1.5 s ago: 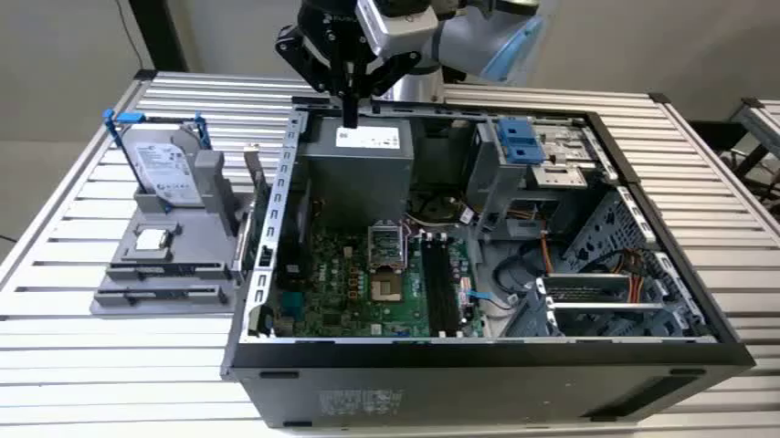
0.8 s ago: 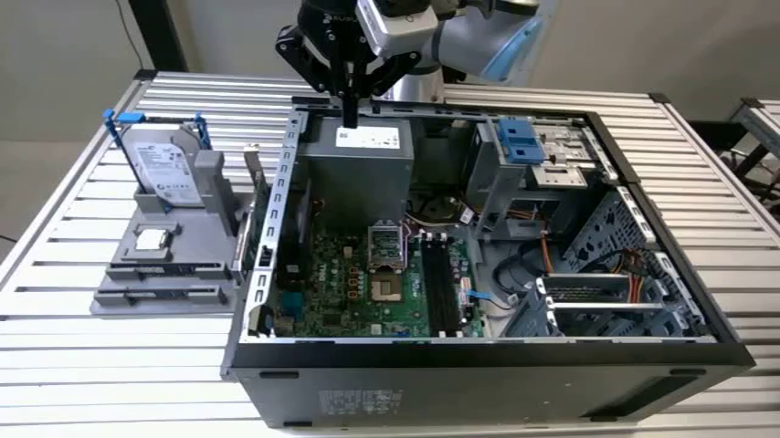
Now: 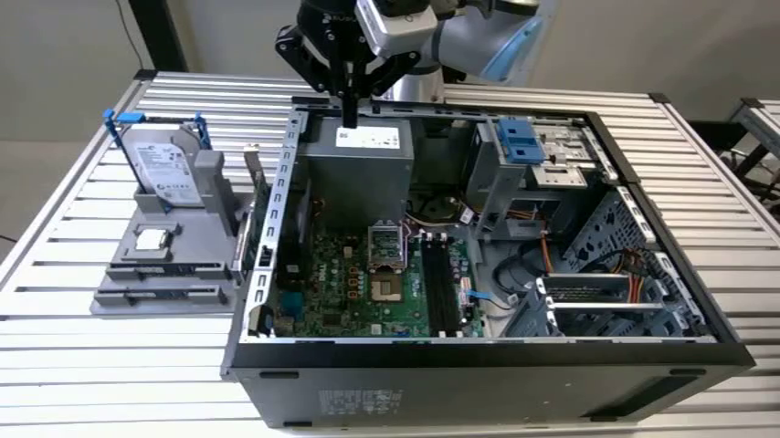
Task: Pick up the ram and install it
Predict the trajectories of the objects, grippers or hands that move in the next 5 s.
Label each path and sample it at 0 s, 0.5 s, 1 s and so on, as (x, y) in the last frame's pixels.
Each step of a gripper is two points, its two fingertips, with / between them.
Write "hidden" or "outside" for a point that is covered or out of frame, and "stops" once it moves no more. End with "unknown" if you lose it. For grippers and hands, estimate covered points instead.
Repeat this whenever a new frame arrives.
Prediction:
gripper: (352, 124)/(352, 124) (341, 124)/(341, 124) (330, 124)/(330, 124) (320, 123)/(320, 123) (308, 123)/(308, 123) (300, 123)/(300, 123) (292, 123)/(292, 123) (283, 122)/(283, 122) (270, 122)/(270, 122) (257, 122)/(257, 122) (244, 121)/(244, 121)

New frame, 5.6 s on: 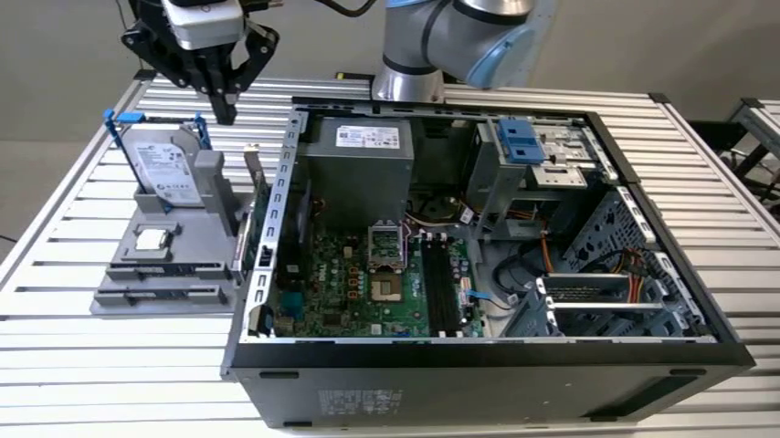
gripper: (229, 121)/(229, 121) (218, 121)/(218, 121) (204, 120)/(204, 120) (190, 120)/(190, 120) (176, 119)/(176, 119) (161, 118)/(161, 118) (149, 118)/(149, 118) (142, 117)/(142, 117) stops

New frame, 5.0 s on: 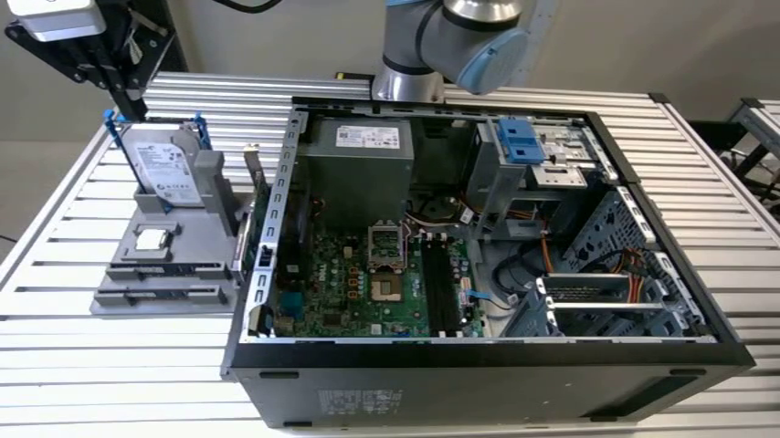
gripper: (139, 117)/(139, 117) (134, 117)/(134, 117) (131, 119)/(131, 119) (129, 123)/(129, 123) (128, 125)/(128, 125) (127, 127)/(127, 127) stops

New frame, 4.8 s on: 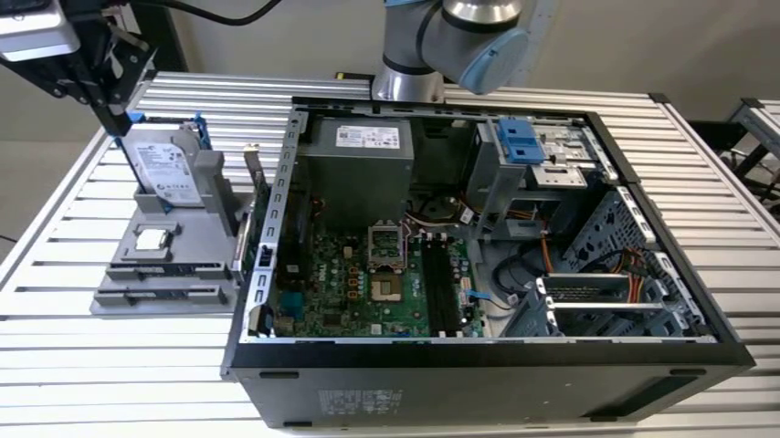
gripper: (123, 131)/(123, 131) (123, 132)/(123, 132) (122, 133)/(122, 133) (121, 135)/(121, 135) (119, 139)/(119, 139) (118, 141)/(118, 141) (116, 145)/(116, 145) (114, 149)/(114, 149) (111, 152)/(111, 152) (109, 156)/(109, 156) (107, 159)/(107, 159)

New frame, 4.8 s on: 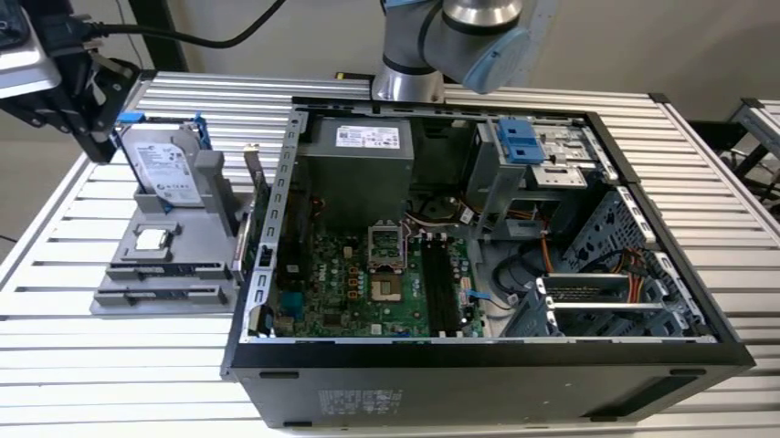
gripper: (108, 158)/(108, 158) (105, 161)/(105, 161) (100, 167)/(100, 167) (96, 173)/(96, 173) stops

